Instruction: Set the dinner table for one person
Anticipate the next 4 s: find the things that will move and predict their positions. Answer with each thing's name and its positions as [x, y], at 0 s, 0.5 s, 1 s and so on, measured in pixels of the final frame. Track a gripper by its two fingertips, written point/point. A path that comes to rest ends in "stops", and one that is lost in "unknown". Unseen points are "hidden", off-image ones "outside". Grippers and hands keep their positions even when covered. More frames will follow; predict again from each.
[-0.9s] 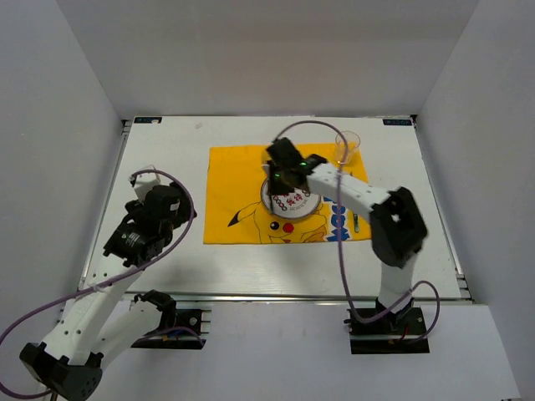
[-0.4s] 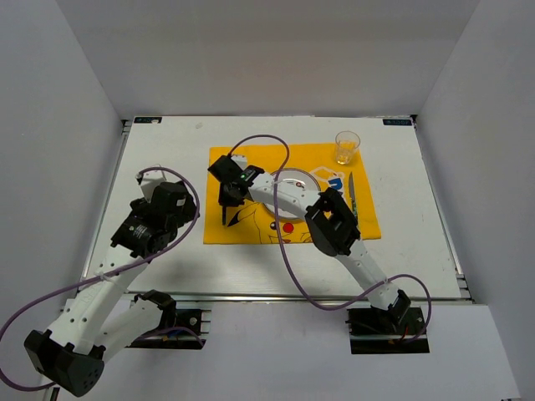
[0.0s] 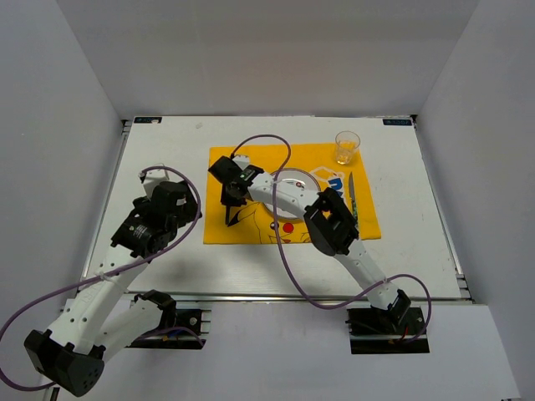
robot's left gripper: [163, 217]/[192, 206] [165, 217]/[193, 207] [165, 217]/[193, 207] [165, 216]/[194, 207] [165, 216]/[194, 207] [165, 216]/[194, 207] [165, 218]/[193, 209] [131, 189]/[163, 173] [104, 201]/[139, 183]
robot's right gripper: [228, 204]/[229, 204] [229, 205]/[231, 205] [229, 207]/[231, 207] [229, 207]/[231, 207] [228, 209]/[230, 209] [223, 209]/[233, 210] [224, 190]/[250, 189] [367, 174]/[400, 181] [404, 202]/[440, 205]

